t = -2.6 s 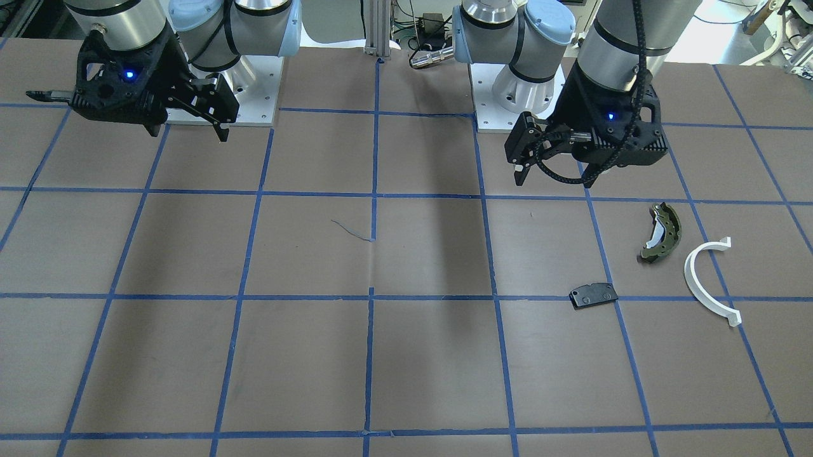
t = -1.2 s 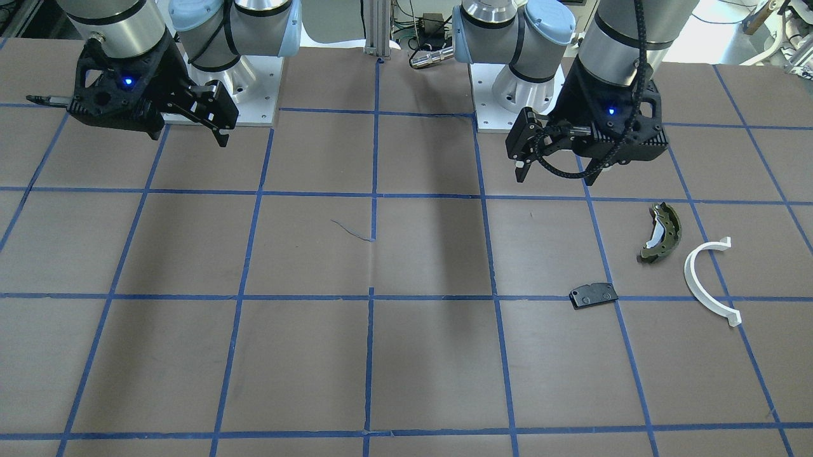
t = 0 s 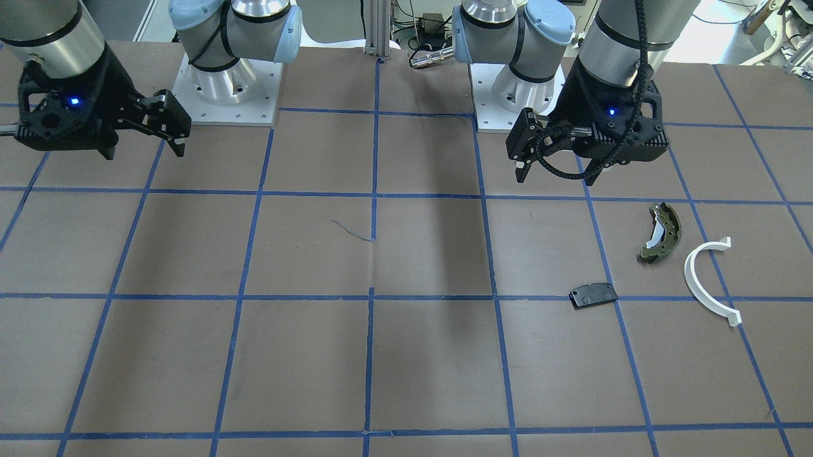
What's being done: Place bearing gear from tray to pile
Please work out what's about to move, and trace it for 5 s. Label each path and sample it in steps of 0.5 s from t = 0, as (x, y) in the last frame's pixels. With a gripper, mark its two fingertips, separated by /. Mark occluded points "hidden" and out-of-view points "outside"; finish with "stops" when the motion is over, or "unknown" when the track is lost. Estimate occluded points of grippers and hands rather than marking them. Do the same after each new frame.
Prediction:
robot's right gripper: (183, 152)/(117, 154) (111, 156)/(45, 171) (25, 175)/outside outside outside outside outside outside outside outside outside

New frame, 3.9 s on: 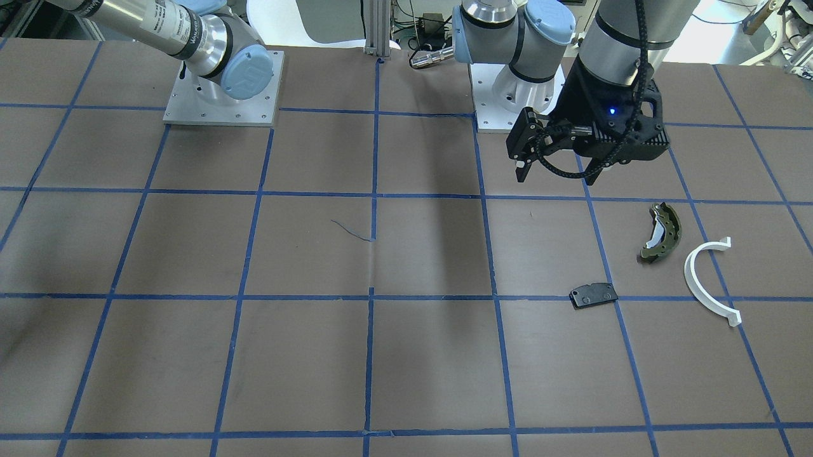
small black bearing gear: hidden hidden hidden hidden hidden hidden hidden hidden (161, 213) (238, 221) (315, 229)
robot's right gripper: outside outside outside outside outside outside outside (53, 222)/(45, 234) (164, 201)/(156, 213) (268, 208)/(258, 218) (334, 219)/(325, 227)

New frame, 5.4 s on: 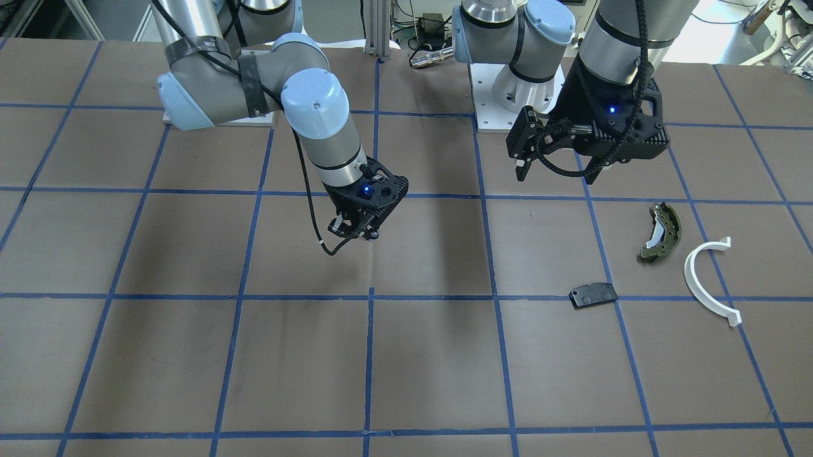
small black bearing gear: (372, 235) (390, 244) (401, 250) (401, 250) (401, 250) hidden hidden hidden hidden hidden hidden
robot's left gripper: (584, 180)/(521, 177) (583, 184)/(522, 181) (583, 189)/(522, 187) (552, 215)/(498, 213) (479, 232)/(434, 233) (433, 239)/(391, 241) (422, 243)/(386, 245) (421, 250)/(386, 251) (409, 256)/(396, 256) (430, 268)/(416, 268) (527, 261)/(511, 260)
robot's right gripper: (372, 226)/(365, 235) (403, 238)/(397, 246) (407, 233)/(393, 254) (378, 228)/(349, 262) (284, 221)/(241, 252) (174, 214)/(120, 233) (73, 206)/(15, 213) (13, 207)/outside outside outside outside

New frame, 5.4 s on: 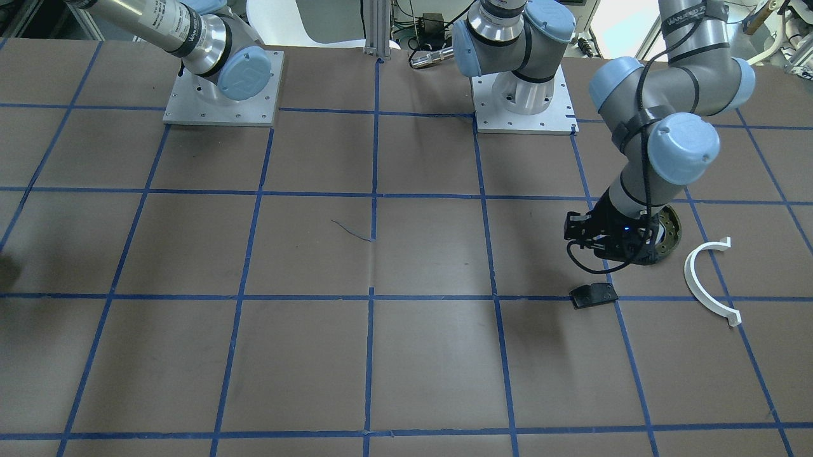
robot's left gripper: (591, 249)/(576, 247) (627, 251)/(613, 249) (635, 252)/(612, 247) (654, 250)/(607, 243) (623, 204)/(569, 206) (588, 161)/(526, 162) (582, 144)/(521, 144) (575, 145)/(514, 143) stops
robot's right gripper: outside outside outside outside outside outside outside outside (61, 183)/(48, 182) (194, 183)/(180, 181) (306, 205)/(293, 202)

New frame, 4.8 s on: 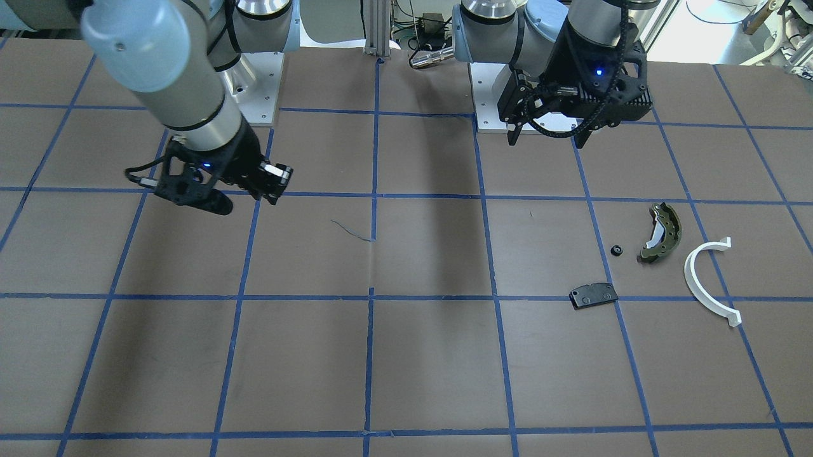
robot's left gripper: (573, 145)/(512, 142) (575, 146)/(514, 143) (576, 146)/(516, 144) (576, 146)/(516, 144) (576, 145)/(515, 143) (569, 156)/(510, 154) (521, 211)/(470, 210) (471, 234)/(428, 234) (449, 233)/(409, 233) (446, 241)/(407, 241) (440, 249)/(410, 248)
robot's right gripper: (267, 197)/(254, 194) (371, 219)/(359, 216) (419, 232)/(409, 229) (433, 237)/(423, 234) (432, 242)/(397, 235) (369, 226)/(319, 224) (254, 194)/(197, 197) (202, 161)/(140, 157) (213, 150)/(150, 144) (231, 152)/(169, 148) (229, 153)/(168, 149)

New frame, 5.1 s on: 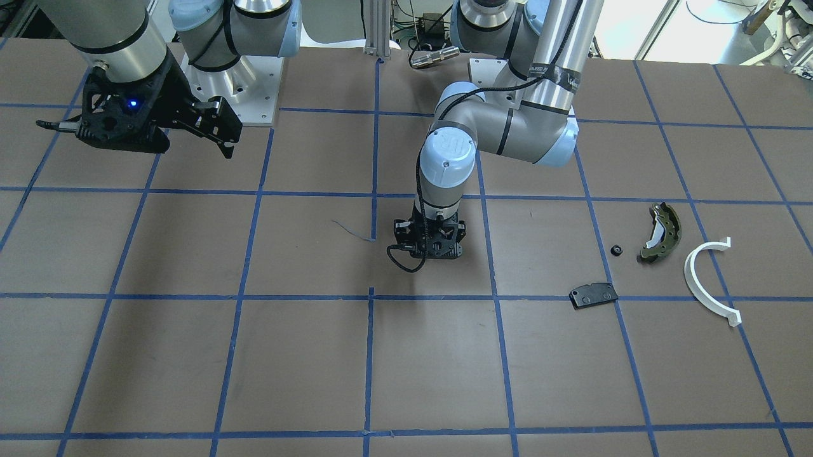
robot's left gripper: (437, 249)/(413, 249) (446, 256)/(434, 256) (536, 253)/(524, 253) (620, 247)/(609, 247) (633, 243)/(616, 242) (646, 240)/(604, 238) (620, 224)/(572, 222) (577, 168)/(519, 166) (551, 141)/(490, 139) stops

